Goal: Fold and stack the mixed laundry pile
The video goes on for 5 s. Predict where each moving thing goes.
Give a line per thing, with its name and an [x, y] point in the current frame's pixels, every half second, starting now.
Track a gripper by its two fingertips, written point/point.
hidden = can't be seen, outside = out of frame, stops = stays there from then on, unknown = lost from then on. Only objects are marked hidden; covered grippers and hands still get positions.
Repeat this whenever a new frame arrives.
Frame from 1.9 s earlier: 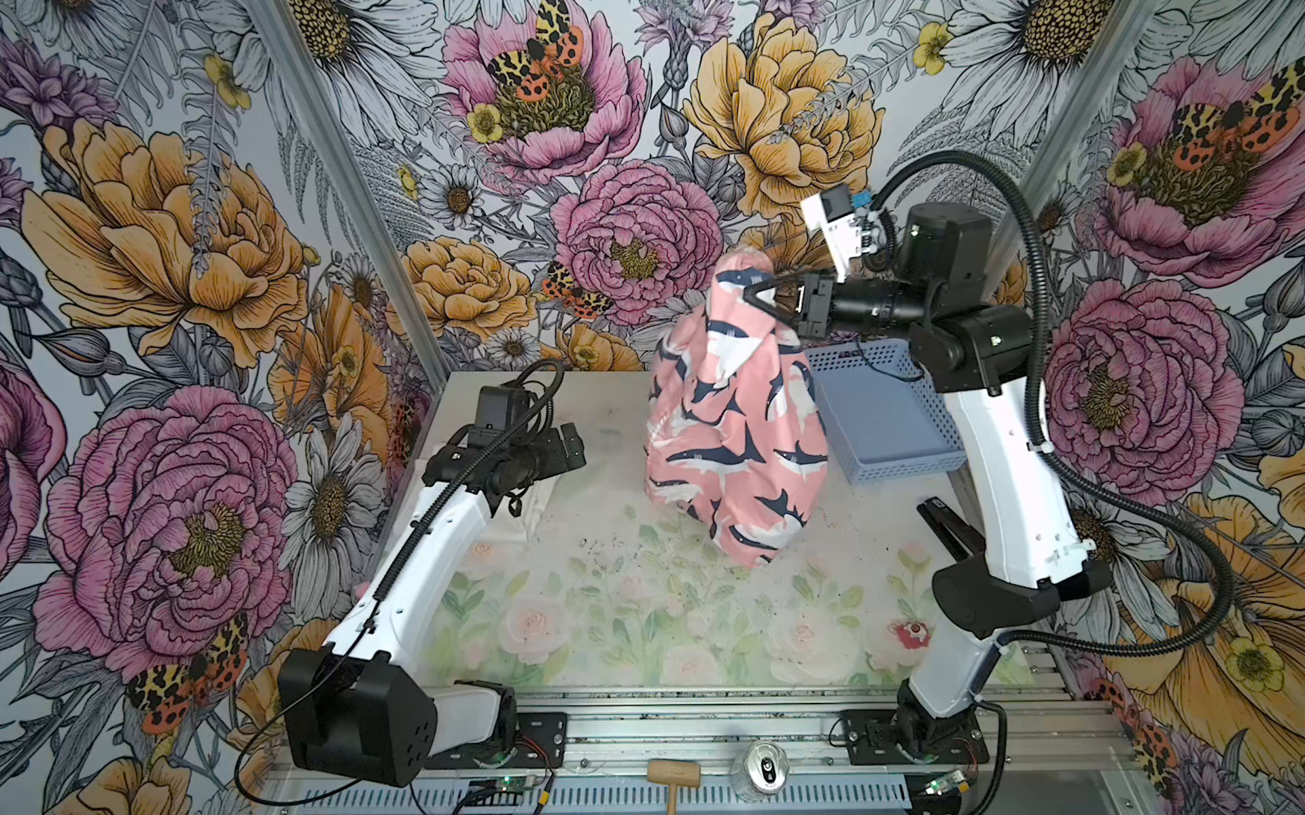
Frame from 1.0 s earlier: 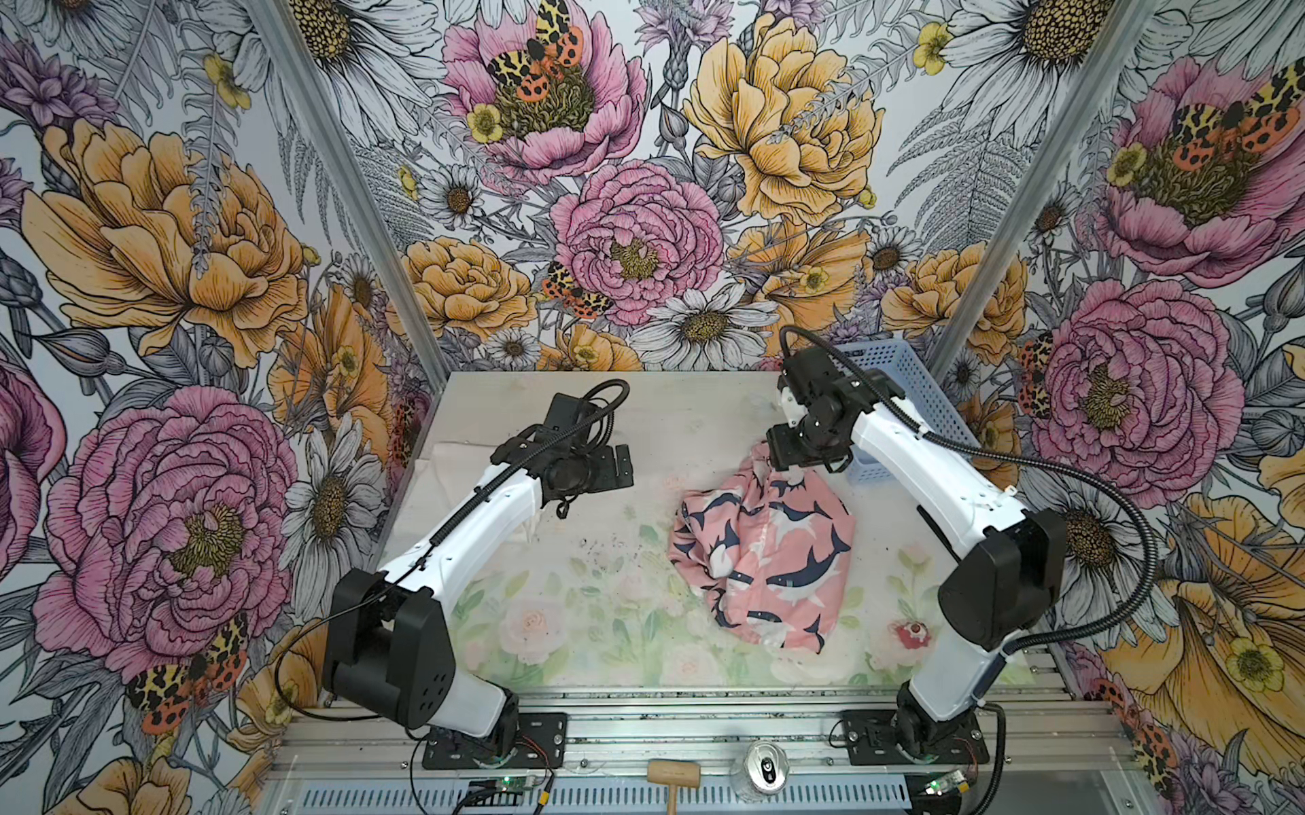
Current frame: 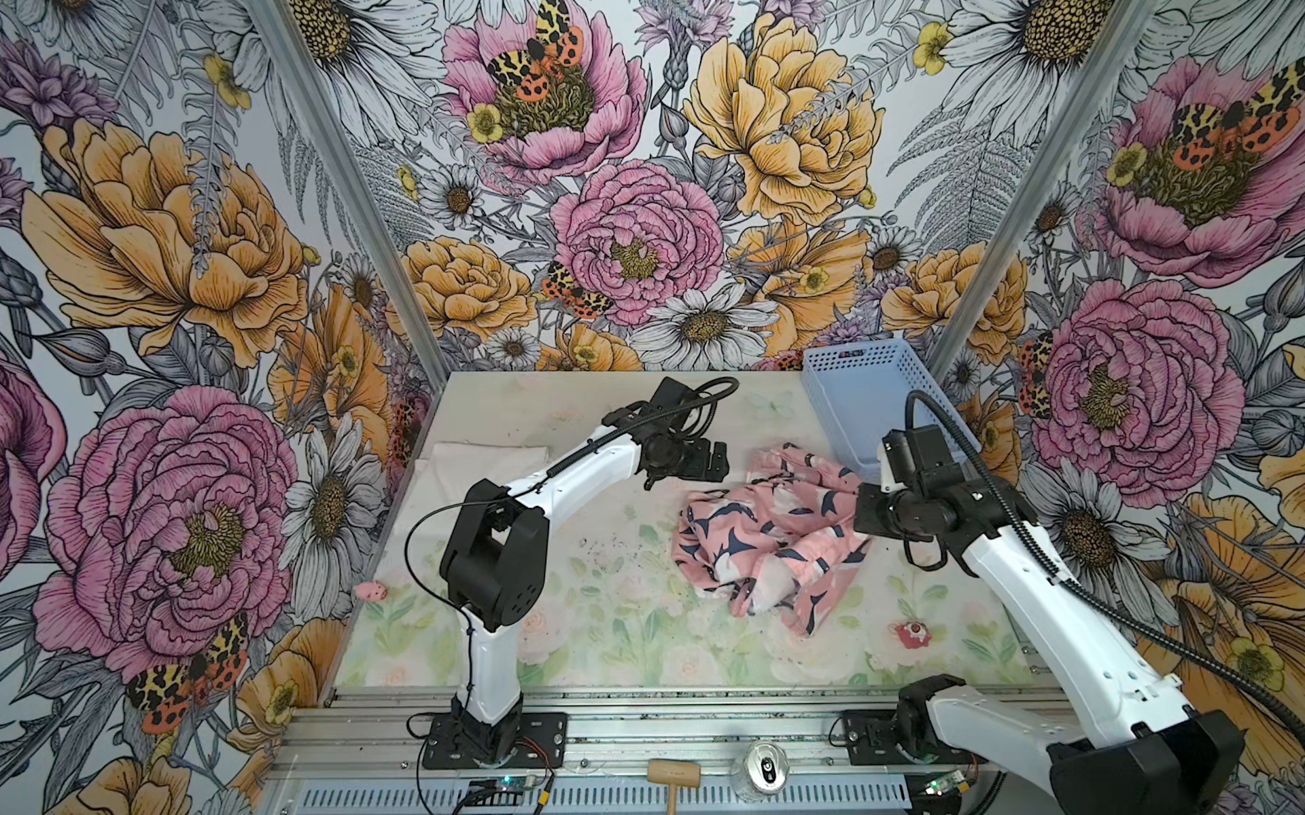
pink shark-print shorts: [775, 536] [779, 538] [771, 538] [735, 536] [710, 524] [684, 512] [685, 491] [693, 468] [690, 487] [682, 511] [677, 511]
robot's left gripper: [683, 468]/[729, 471] [737, 472]/[776, 480] [767, 498]/[767, 498] [664, 472]/[665, 472] [618, 483]/[619, 483] [609, 475]/[610, 474] [607, 470]/[608, 470] [596, 436]/[597, 436] [598, 477]/[599, 476] [599, 505]/[600, 505] [590, 503]/[592, 503]
robot's right gripper: [866, 515]/[866, 515] [872, 523]/[873, 523] [870, 522]/[871, 523] [824, 477]/[825, 478] [767, 442]/[804, 440] [747, 497]/[784, 495] [751, 507]/[752, 507] [834, 399]/[834, 399] [837, 359]/[838, 359] [792, 443]/[818, 441] [781, 522]/[806, 523]

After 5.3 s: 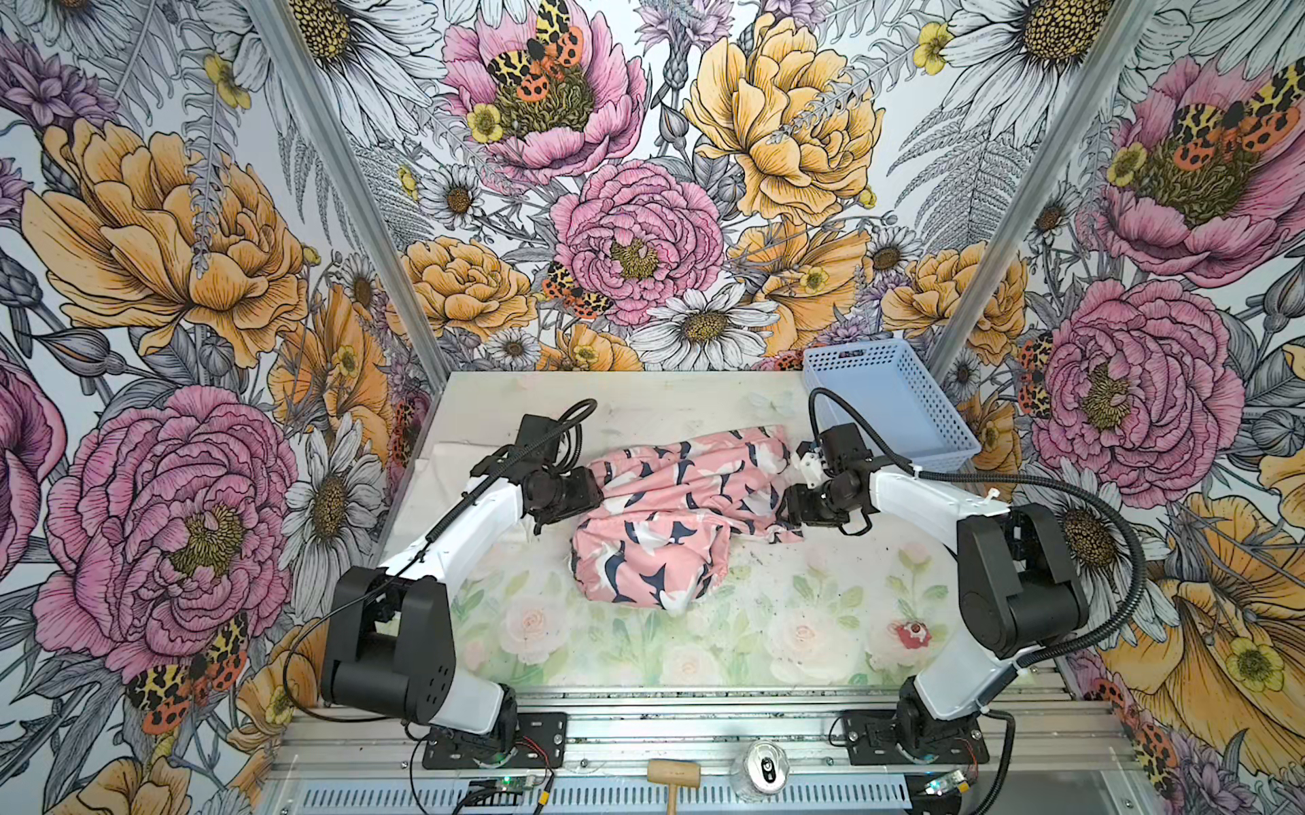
pink shark-print shorts: [677, 511] [677, 511] [677, 511] [681, 501] [699, 514] [716, 527] [720, 530] [731, 519] [752, 500] [742, 509] [741, 509]
robot's left gripper: [576, 506]/[602, 497] [564, 568]/[601, 552] [598, 584]/[600, 584] [598, 505]/[599, 504] [612, 499]/[613, 498] [599, 516]/[599, 516] [594, 515]/[595, 514] [594, 512]/[595, 512] [629, 465]/[630, 465] [619, 476]/[620, 476] [617, 478]/[618, 478]
robot's right gripper: [778, 517]/[802, 518] [770, 552]/[797, 553] [717, 581]/[743, 580] [719, 552]/[720, 552] [821, 486]/[845, 489] [810, 561]/[846, 570] [802, 597]/[832, 620] [821, 566]/[821, 567] [874, 438]/[875, 438] [846, 487]/[869, 501] [841, 564]/[869, 582]

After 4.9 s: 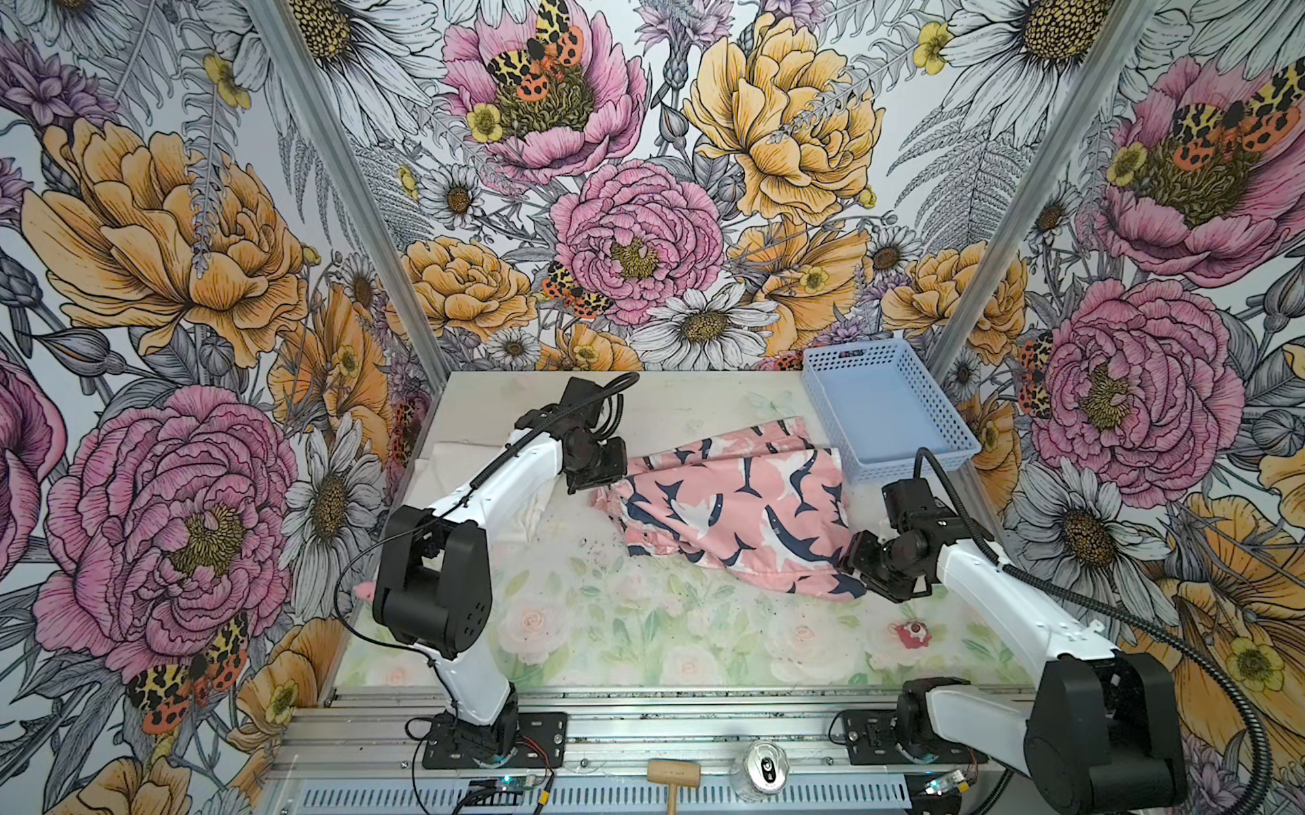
pink shark-print shorts: [742, 509] [738, 507] [736, 501] [752, 499] [755, 499] [756, 499] [752, 498] [746, 419] [747, 407] [750, 321] [750, 361]
robot's left gripper: [618, 476]/[619, 475] [616, 479]/[616, 478] [588, 481]/[614, 473] [609, 535]/[633, 532] [617, 523]/[639, 522] [611, 529]/[639, 527] [628, 516]/[629, 516] [591, 391]/[593, 392] [593, 333]/[594, 333] [618, 248]/[619, 247] [618, 330]/[619, 330]
robot's right gripper: [840, 567]/[868, 585] [837, 562]/[849, 570] [869, 520]/[870, 521] [883, 507]/[884, 507] [883, 506]/[884, 507] [883, 505]/[883, 505] [887, 499]/[888, 499] [968, 370]/[969, 371] [988, 288]/[989, 288] [968, 207]/[969, 208] [943, 363]/[943, 364]

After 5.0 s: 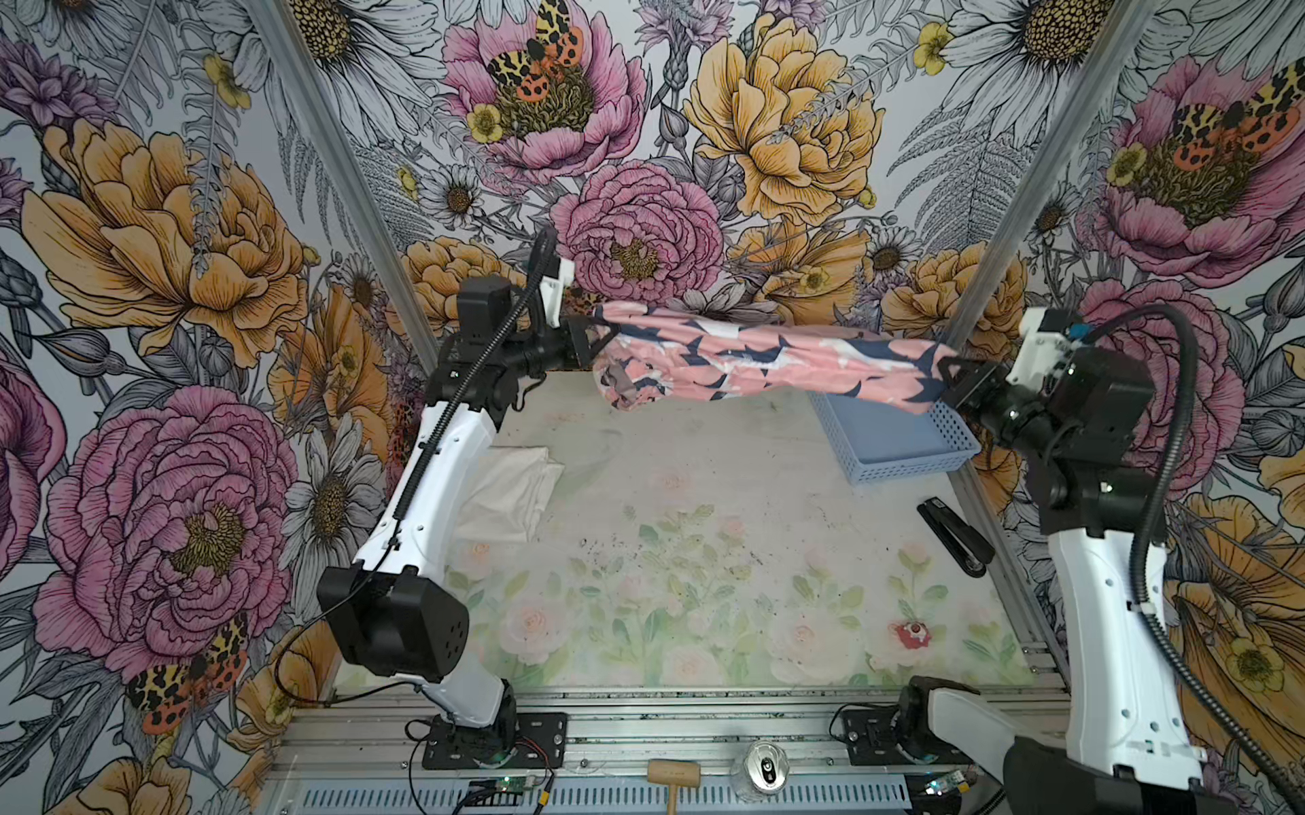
pink shark-print shorts: [750, 361] [727, 504] [723, 531] [718, 536] stops
robot's left gripper: [618, 329]/[619, 329] [620, 535]/[621, 534] [579, 559]/[605, 549] [579, 510]/[603, 496] [600, 487]/[617, 480] [578, 488]/[596, 482] [582, 459]/[607, 453] [597, 468]/[619, 463] [585, 457]/[607, 455] [582, 445]/[616, 442] [552, 463]/[598, 452]
robot's right gripper: [943, 363]/[943, 363] [853, 568]/[854, 569] [846, 536]/[864, 549] [749, 439]/[774, 444] [770, 463]/[788, 468] [797, 487]/[815, 491] [777, 427]/[796, 430] [792, 470]/[808, 471] [807, 485]/[822, 487] [804, 479]/[829, 482] [800, 574]/[828, 581]

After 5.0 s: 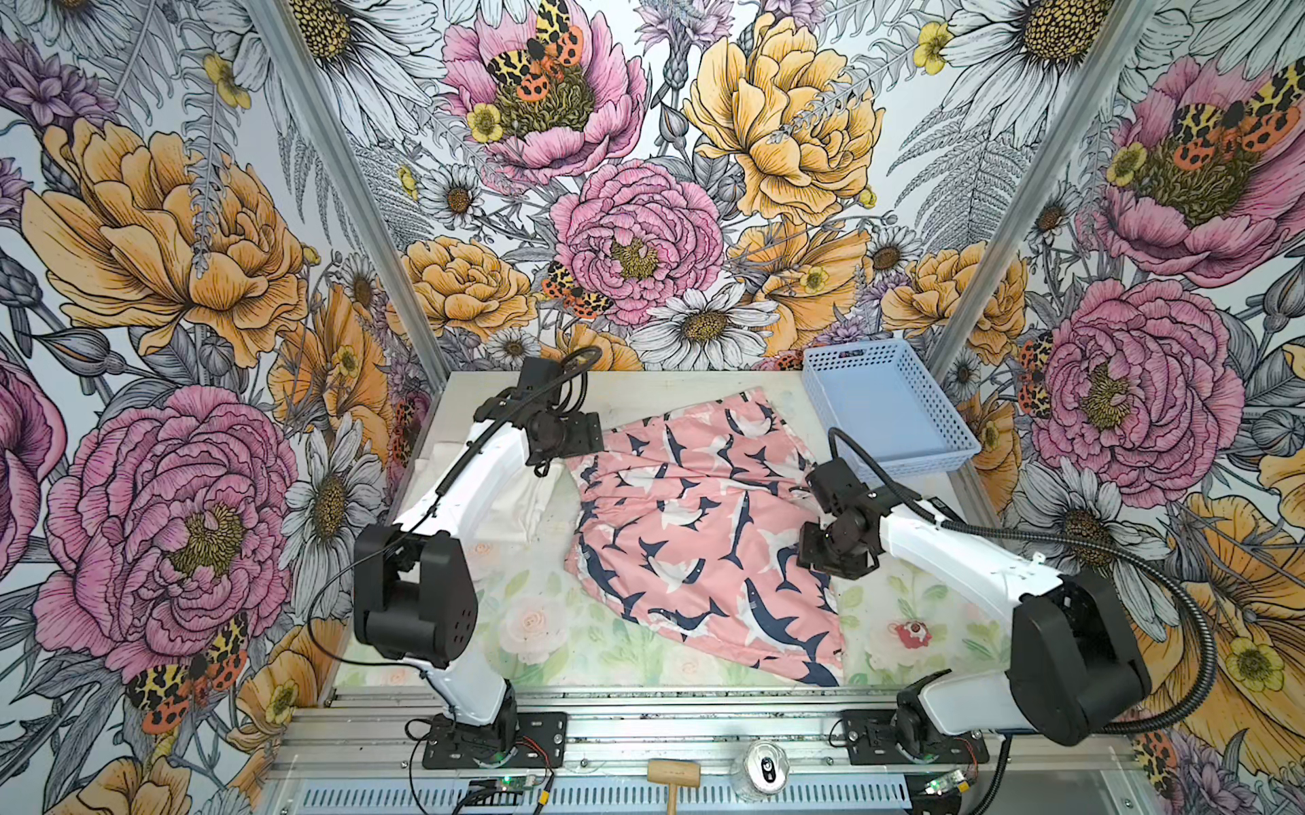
pink shark-print shorts: [712, 534] [711, 531] [705, 513] [713, 515] [714, 515] [712, 509] [713, 501] [717, 501] [726, 500] [731, 491] [735, 489]
robot's left gripper: [554, 451]/[599, 441] [559, 535]/[601, 521] [551, 533]/[591, 518] [552, 536]/[592, 521] [552, 537]/[591, 521] [550, 540]/[590, 524] [585, 571]/[613, 565] [610, 572]/[610, 572] [607, 551]/[609, 551] [606, 499]/[638, 495] [604, 521]/[628, 519]
robot's right gripper: [800, 563]/[828, 570] [803, 602]/[820, 607] [796, 539]/[810, 543] [840, 586]/[862, 596] [846, 604]/[862, 612] [857, 588]/[858, 589] [879, 529]/[880, 529] [878, 529]/[878, 529] [895, 521]/[896, 522] [868, 471]/[869, 471] [871, 466]/[871, 466]

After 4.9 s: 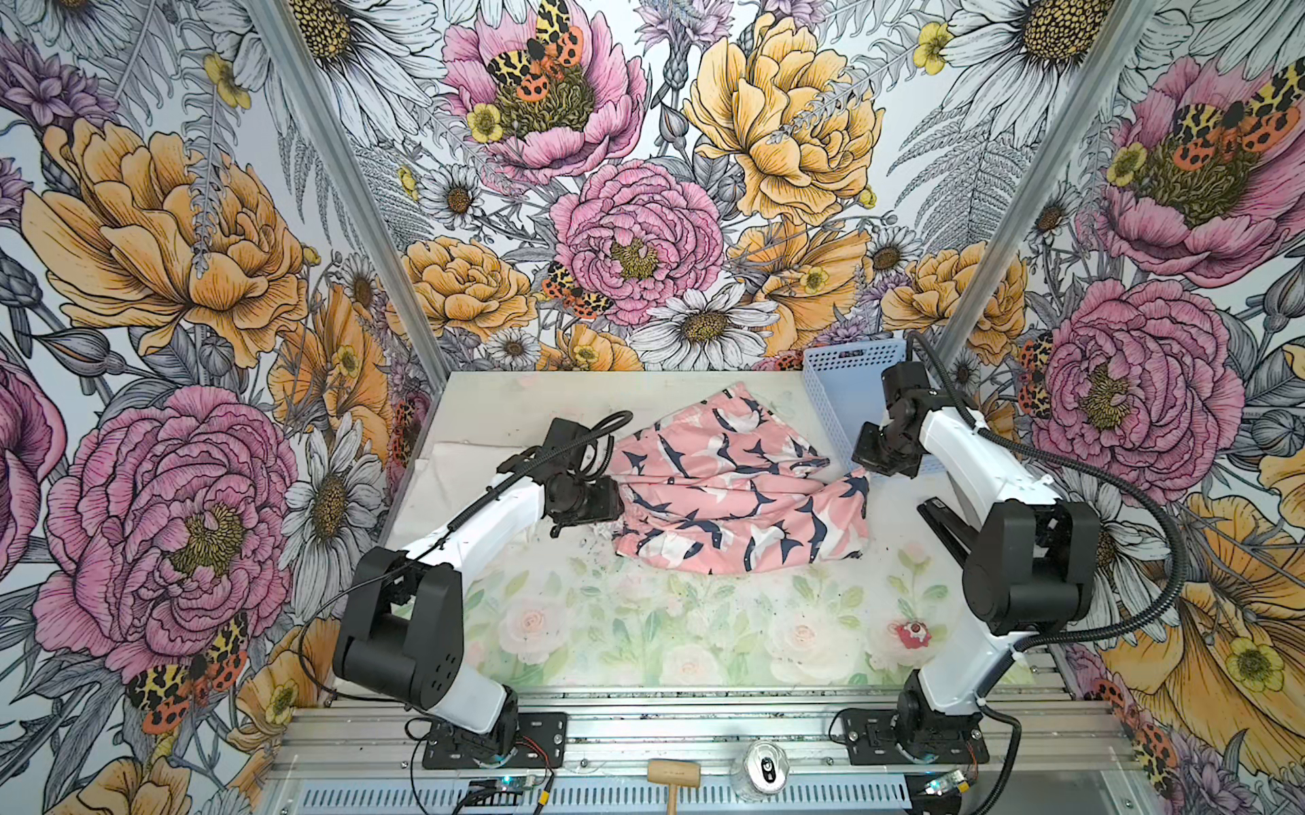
pink shark-print shorts: [734, 489] [738, 489] [742, 489] [742, 489] [737, 499] [729, 512] [724, 515] [704, 497] [693, 497] stops
robot's left gripper: [598, 513]/[624, 510] [621, 517]/[642, 515] [636, 508]/[650, 507] [642, 506]/[643, 506] [612, 557]/[613, 557] [610, 569]/[611, 569] [611, 592]/[612, 592] [584, 575]/[585, 574] [577, 569]/[578, 568] stops
robot's right gripper: [871, 466]/[872, 467] [872, 463]/[873, 463] [875, 464]/[876, 464] [879, 482]/[880, 482] [899, 507]/[900, 508] [906, 508]/[907, 508] [896, 439]/[897, 440] [780, 358]/[781, 358] [745, 349]/[745, 349] [719, 361]/[720, 361] [708, 362]/[708, 362]

